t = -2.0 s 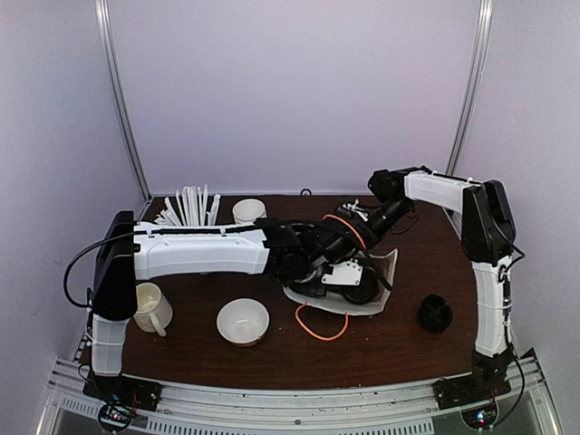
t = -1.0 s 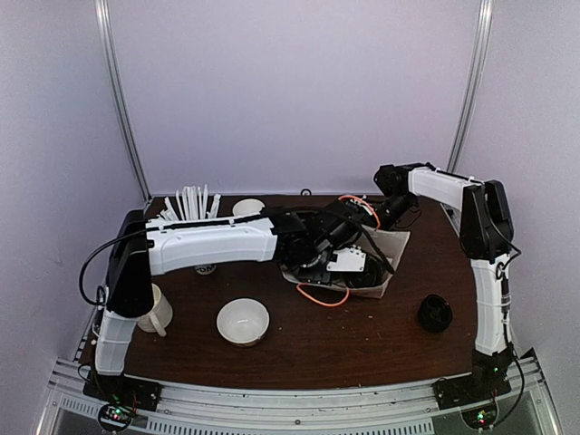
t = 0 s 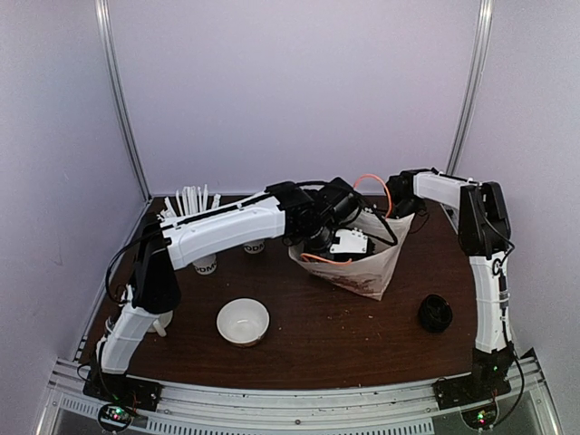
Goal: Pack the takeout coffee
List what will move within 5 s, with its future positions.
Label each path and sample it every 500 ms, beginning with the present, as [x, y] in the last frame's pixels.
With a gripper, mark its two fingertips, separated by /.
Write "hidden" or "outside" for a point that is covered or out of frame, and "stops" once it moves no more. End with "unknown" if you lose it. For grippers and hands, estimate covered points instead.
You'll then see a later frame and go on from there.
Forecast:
white paper bag with orange handles: [352, 247] [341, 266] [340, 270] [345, 269] [346, 269] [346, 269] [337, 272] [328, 277] [323, 279] [324, 277] [326, 273]
robot's left gripper: [329, 238]/[326, 266] [323, 251]/[317, 279] [323, 255]/[318, 282] [330, 255]/[326, 281] [329, 258]/[324, 284] [328, 258]/[324, 284] [320, 256]/[316, 290] [314, 253]/[310, 287] [313, 239]/[310, 275] [317, 218]/[317, 254] [310, 194]/[316, 233]
robot's right gripper: [366, 258]/[374, 256] [360, 286]/[366, 285] [381, 262]/[388, 261] [401, 234]/[408, 230] [402, 233]/[409, 228] [402, 238]/[408, 235] [403, 232]/[409, 228] [402, 227]/[408, 223] [404, 214]/[410, 210] [391, 212]/[391, 203] [369, 216]/[368, 204]

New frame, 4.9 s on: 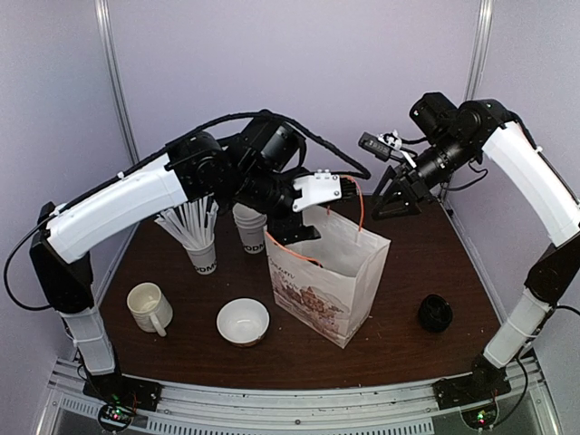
white paper bag with orange handles: [326, 274] [327, 272] [327, 271] [327, 271] [327, 271] [348, 250] [353, 264] [353, 290] [358, 279] [358, 260] [365, 289]
coffee cup with black lid: hidden hidden hidden hidden hidden [333, 254] [334, 274] [338, 297] [338, 289] [333, 274] [335, 289]
coffee cup with black lid: hidden hidden hidden hidden hidden [368, 248] [367, 286] [362, 323] [371, 308] [366, 267] [373, 286]
robot's left gripper: [314, 200]/[318, 238] [282, 147]/[304, 185] [254, 138]/[282, 173] [239, 130]/[271, 163] [235, 129]/[268, 159] [235, 134]/[268, 165] [235, 134]/[267, 166] [241, 133]/[274, 164] [251, 137]/[280, 170] [303, 180]/[317, 215] [288, 170]/[305, 206]
robot's right gripper: [373, 218]/[371, 205] [352, 198]/[354, 194] [361, 164]/[361, 163] [360, 171]/[369, 159] [349, 205]/[351, 201] [357, 177]/[357, 177] [363, 204]/[363, 204] [376, 249]/[376, 249] [373, 224]/[373, 224] [364, 202]/[364, 202] [379, 240]/[379, 240]

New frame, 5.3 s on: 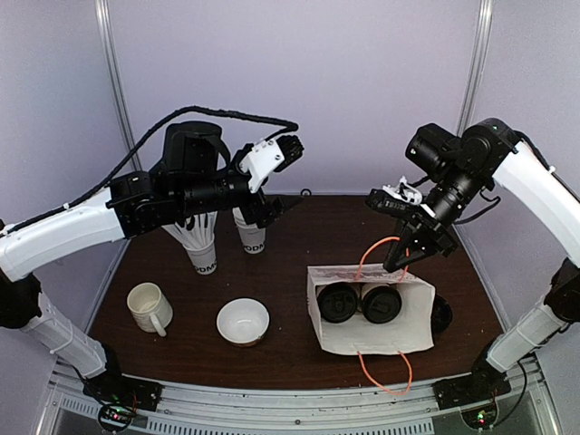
white paper bag with orange handles: [370, 308] [369, 287] [360, 251] stops
white paper-wrapped straw: [196, 225] [196, 225] [196, 225] [196, 225] [196, 225] [196, 225] [196, 222] [199, 209] [214, 152] [308, 161] [365, 202]
robot's left gripper: [282, 163]/[301, 199] [262, 152]/[286, 185] [196, 163]/[221, 179] [193, 198]/[214, 208] [198, 207]/[215, 215] [203, 213]/[212, 217] [205, 209]/[206, 210] [187, 181]/[187, 181] [180, 128]/[180, 128] [272, 131]/[272, 131] [340, 176]/[340, 176]
robot's right gripper: [387, 268]/[387, 268] [376, 236]/[375, 236] [356, 199]/[356, 195] [383, 167]/[388, 152] [402, 169]/[408, 155] [401, 171]/[407, 158] [401, 171]/[407, 158] [402, 170]/[408, 157] [407, 166]/[415, 153] [419, 156]/[431, 147] [420, 156]/[432, 148]

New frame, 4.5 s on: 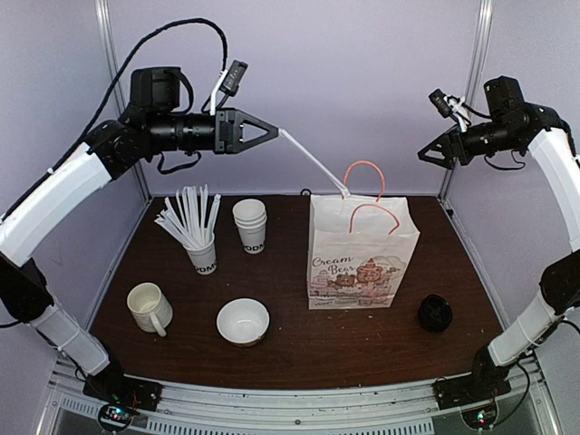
white paper-wrapped straw: [314, 162] [368, 204] [364, 227] hidden hidden hidden hidden hidden hidden hidden hidden
white paper-wrapped straw: [202, 227] [202, 227] [202, 227] [202, 227] [202, 227] [202, 227] [202, 224] [202, 215] [208, 165] [267, 166] [325, 176]
robot's left gripper: [278, 134]/[278, 134] [343, 179]/[343, 179] [353, 198]/[363, 198] [232, 156]/[251, 162] [205, 213]/[224, 222] [207, 222]/[213, 226] [209, 214]/[209, 214] [190, 192]/[190, 193] [182, 146]/[182, 146] [215, 122]/[215, 122] [288, 154]/[288, 154]

